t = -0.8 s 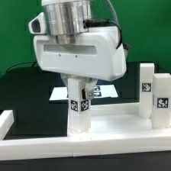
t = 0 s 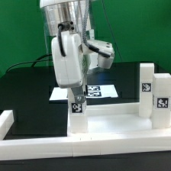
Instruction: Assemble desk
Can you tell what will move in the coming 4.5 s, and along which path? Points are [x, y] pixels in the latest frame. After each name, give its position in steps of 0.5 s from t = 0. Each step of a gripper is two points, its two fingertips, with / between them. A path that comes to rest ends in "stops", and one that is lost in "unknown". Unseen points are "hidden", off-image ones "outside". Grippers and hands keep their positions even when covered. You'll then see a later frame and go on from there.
gripper: [82, 96]/[81, 101] [72, 95]/[91, 101] [67, 97]/[94, 99] [59, 92]/[87, 91] [67, 91]/[79, 92] [73, 90]/[75, 93] [77, 90]/[73, 94] [77, 89]/[73, 94] [89, 63]/[81, 68] [89, 60]/[81, 63]

